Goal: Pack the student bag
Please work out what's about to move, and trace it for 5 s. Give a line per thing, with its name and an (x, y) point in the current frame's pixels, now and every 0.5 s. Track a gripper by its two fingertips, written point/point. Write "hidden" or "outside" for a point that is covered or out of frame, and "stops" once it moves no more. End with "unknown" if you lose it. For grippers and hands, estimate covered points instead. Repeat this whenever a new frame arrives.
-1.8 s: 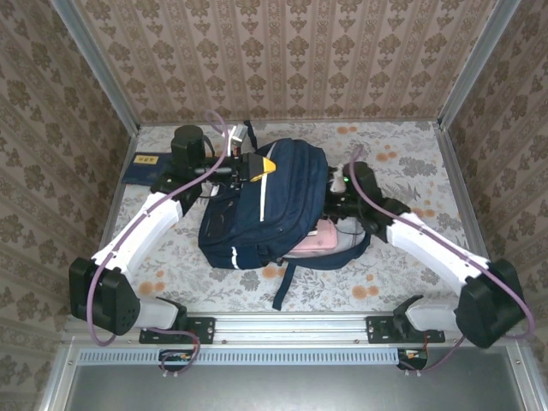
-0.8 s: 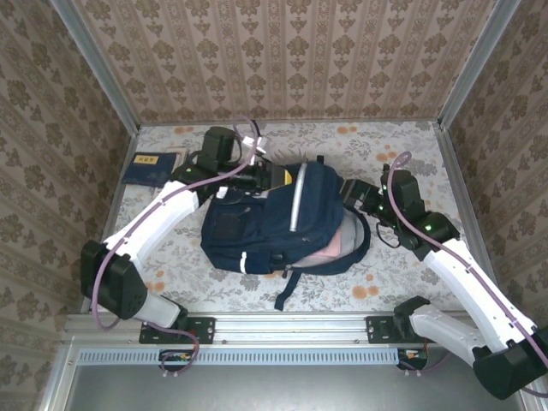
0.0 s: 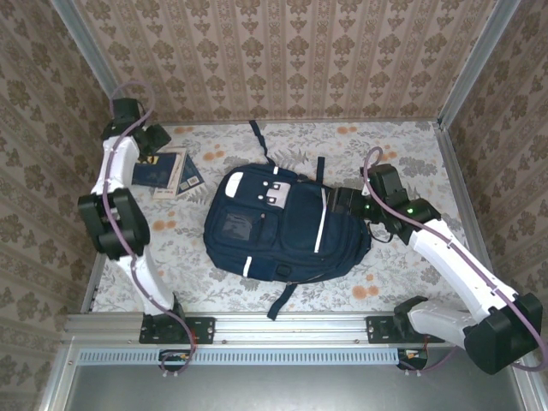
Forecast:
navy backpack: (285, 223) (285, 223) (285, 223) (285, 223) (289, 225) (362, 244) (377, 245) stops
navy book with yellow label: (149, 170) (152, 170) (164, 180) (182, 199) (189, 215) (190, 214) (191, 214) (206, 217) (228, 241) stops
white plastic stationery packet: (170, 173) (170, 173) (186, 180) (202, 198) (210, 205) (213, 205) (213, 205) (230, 204) (252, 203) (252, 203) (256, 205)
blue booklet with QR codes: (177, 176) (177, 176) (192, 181) (203, 196) hidden (220, 199) (221, 199) (235, 199) (256, 199) stops
robot's left gripper: (150, 151)/(164, 140) (158, 171)/(172, 163) (174, 183)/(186, 174) (192, 203)/(203, 195) (200, 213)/(216, 206) (264, 211)/(280, 208) (171, 192)/(185, 181) (193, 212)/(204, 200) (206, 230)/(219, 218) (196, 259)/(208, 245) (197, 261)/(208, 248)
robot's right gripper: (333, 199)/(363, 204) (322, 203)/(351, 207) (313, 202)/(342, 203) (307, 204)/(336, 204) (314, 206)/(344, 205) (320, 205)/(351, 205) (310, 207)/(340, 206) (287, 222)/(316, 218) (250, 224)/(278, 217) (240, 230)/(263, 227) (236, 234)/(254, 233)

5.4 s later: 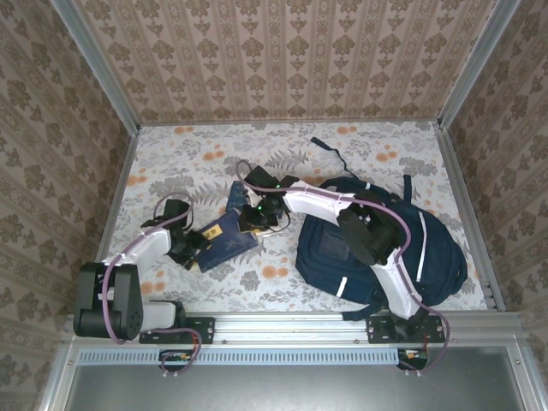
navy book with yellow label: (223, 241) (224, 234) (225, 226) (228, 221) (234, 218) (239, 211) (240, 196) (253, 189) (266, 186) (348, 169) (369, 173)
robot's left gripper: (197, 261)/(207, 249) (197, 255)/(210, 240) (201, 249)/(211, 232) (205, 216)/(224, 214) (236, 218)/(249, 237) (236, 229)/(236, 230) (226, 202)/(228, 204) (241, 200)/(242, 203) (243, 195)/(251, 210) (283, 183)/(299, 194) (312, 213)/(322, 211)
robot's right gripper: (241, 231)/(247, 231) (250, 226)/(250, 227) (251, 215)/(252, 215) (251, 209)/(251, 209) (255, 210)/(255, 210) (255, 209)/(255, 209) (275, 168)/(289, 185) (256, 171)/(269, 196) (264, 187)/(266, 190) (369, 160)/(370, 162) (386, 183)/(388, 186)

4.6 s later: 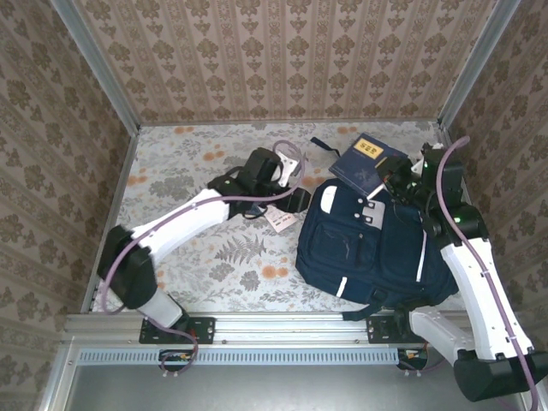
navy backpack: (377, 245) (371, 243) (365, 242) (348, 237) (324, 231) (314, 228) (314, 228) (310, 225) (303, 219) (296, 214) (297, 212)
navy book with yellow label: (368, 165) (370, 175) (371, 185) (387, 192) (411, 197) (428, 200) (432, 201) (412, 204) (378, 208) (343, 212) (321, 211)
white plastic stationery packet: (270, 203) (269, 203) (268, 204) (261, 202) (249, 199) (244, 198) (244, 198) (243, 197) (240, 195) stops
blue booklet with QR codes: (256, 199) (256, 199) (256, 199) hidden hidden (240, 196) (240, 196) (238, 195) (234, 194) (231, 192) (230, 192)
robot's left gripper: (291, 192)/(308, 199) (312, 214)/(321, 212) (310, 215)/(310, 215) (265, 204)/(265, 204) (269, 186)/(284, 187) (337, 205)/(352, 200) (353, 213)/(365, 209) (352, 207)/(352, 207) (306, 177)/(306, 177) (306, 175)/(306, 175) (313, 170)/(313, 170)
robot's right gripper: (378, 165)/(380, 167) (385, 185)/(387, 188) (383, 187)/(384, 189) (384, 185)/(386, 187) (409, 190)/(411, 193) (435, 199)/(438, 202) (436, 200)/(439, 202) (437, 200)/(440, 203) (379, 202)/(381, 204) (347, 207)/(348, 208) (308, 202)/(320, 212)

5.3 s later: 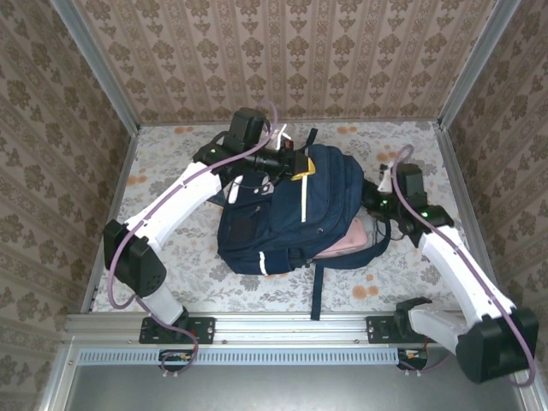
navy backpack: (299, 212) (310, 223) (311, 226) (311, 226) (311, 226) (311, 226) (311, 226) (311, 228) (315, 231) stops
white plastic stationery packet: (237, 193) (237, 193) (237, 193) (237, 193) (236, 194) (238, 194) (243, 194) (238, 193) (233, 187) (239, 170) (263, 172)
pink pencil case: (336, 237) (349, 251) hidden hidden hidden hidden hidden hidden hidden hidden hidden
robot's left gripper: (314, 171)/(314, 171) (334, 192)/(346, 188) (216, 144)/(240, 133) (222, 175)/(235, 166) (214, 181)/(228, 172) (219, 180)/(228, 173) (232, 174)/(237, 167) (243, 172)/(245, 168) (231, 165)/(231, 165) (217, 119)/(217, 119) (281, 141)/(281, 142)
robot's right gripper: (341, 189)/(362, 202) (385, 189)/(415, 204) (350, 189)/(381, 195) (288, 179)/(316, 179) (262, 165)/(287, 165) (243, 165)/(266, 164) (246, 174)/(264, 176) (246, 175)/(259, 179) (247, 171)/(268, 176) (281, 139)/(309, 141) (312, 188)/(332, 184)

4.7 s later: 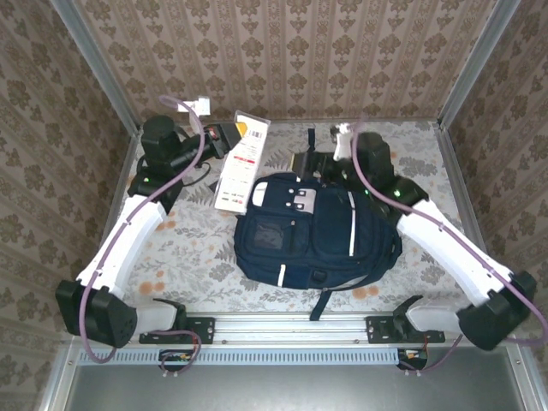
navy backpack: (315, 231) (315, 231) (315, 231) (315, 231) (315, 231) (315, 231) (315, 231) (315, 231) (315, 231) (315, 229) (311, 214)
white plastic stationery packet: (241, 163) (277, 178) (284, 200) (288, 210) (311, 199) (372, 188) (431, 190) (431, 191) (431, 193) (430, 191) (403, 190)
pink pencil case: hidden hidden hidden hidden hidden hidden hidden hidden hidden (357, 251) (355, 234)
robot's left gripper: (243, 126)/(243, 126) (292, 146)/(292, 146) (310, 193)/(310, 194) (310, 208)/(310, 209) (318, 193)/(314, 212) (307, 161)/(318, 168) (336, 210)/(351, 205) (346, 220)/(360, 215) (356, 222)/(365, 219) (358, 217)/(358, 217) (327, 168)/(327, 168)
robot's right gripper: (294, 157)/(318, 157) (324, 200)/(344, 186) (324, 221)/(342, 196) (317, 221)/(323, 208) (321, 213)/(322, 213) (396, 190)/(397, 191) (430, 196)/(431, 197) (431, 198)/(432, 199) (429, 200)/(430, 201) (429, 200)/(430, 201) (426, 197)/(427, 197)

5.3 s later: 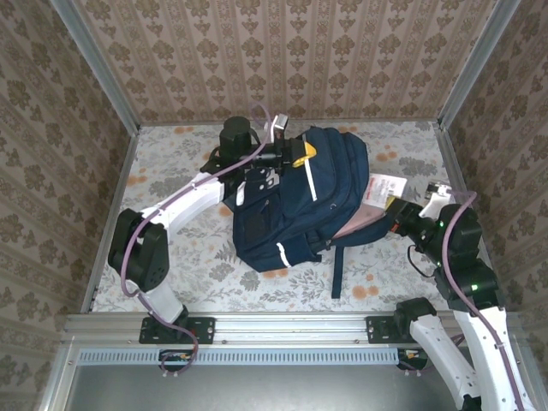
navy backpack: (307, 200) (307, 195) (307, 194) (302, 196) (304, 195) (308, 202) (310, 217) (316, 222) (323, 225) (330, 228) (355, 244)
white plastic stationery packet: (378, 190) (354, 200) hidden hidden hidden hidden hidden hidden hidden hidden hidden
blue booklet with QR codes: (240, 193) (237, 187) (237, 187) hidden hidden hidden (229, 175) stops
pink pencil case: (354, 218) (344, 222) (344, 221) (335, 228) (337, 223) (348, 224) hidden hidden hidden hidden hidden
robot's left gripper: (315, 152)/(315, 152) (310, 146)/(310, 146) (313, 146)/(313, 146) (314, 147)/(314, 147) (314, 151)/(314, 151) (312, 166)/(312, 166) (329, 192)/(334, 189) (275, 165)/(286, 160) (206, 190)/(217, 176) (269, 194)/(280, 183) (198, 189)/(208, 174)
robot's right gripper: (390, 199)/(391, 199) (365, 208)/(365, 208) (337, 209)/(337, 210) (289, 195)/(298, 200) (316, 194)/(342, 203) (376, 188)/(400, 205) (382, 184)/(408, 200) (355, 193)/(382, 203) (264, 153)/(292, 154) (256, 141)/(284, 144) (238, 155)/(263, 157)

